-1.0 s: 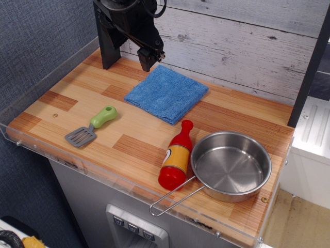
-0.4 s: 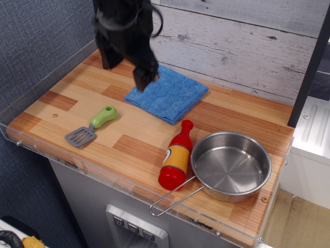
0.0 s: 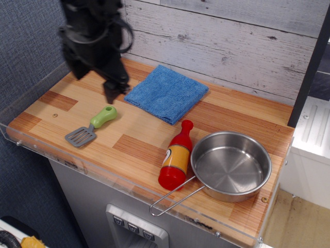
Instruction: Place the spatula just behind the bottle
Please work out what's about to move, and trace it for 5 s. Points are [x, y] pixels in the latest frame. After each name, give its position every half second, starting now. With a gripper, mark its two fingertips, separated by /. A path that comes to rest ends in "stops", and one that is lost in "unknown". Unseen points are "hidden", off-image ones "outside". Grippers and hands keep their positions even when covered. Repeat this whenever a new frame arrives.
green-handled grey spatula: [92, 126] [92, 126] [92, 126] [93, 126] [94, 126] [91, 124] [87, 124] [81, 118] [82, 84] [139, 61] [204, 82]
black robot gripper: [79, 79]/[110, 103] [52, 92]/[84, 111] [57, 104]/[87, 116] [67, 117]/[95, 127] [78, 132]/[105, 143] [79, 126]/[100, 135] [82, 127]/[93, 131] [75, 120]/[88, 125] [75, 85]/[90, 90] [133, 61]/[148, 66] [197, 83]/[213, 88]

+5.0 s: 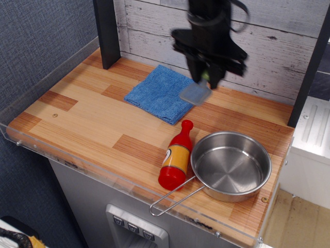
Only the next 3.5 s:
green-handled grey spatula: [204, 82] [209, 106] [206, 119] [200, 118] stops
black robot gripper: [197, 83]/[213, 88] [203, 108]/[218, 114] [200, 121]/[214, 127] [192, 118]/[221, 131] [189, 116]/[221, 130] [179, 76]/[214, 89] [136, 33]/[176, 45] [109, 30]/[150, 43]

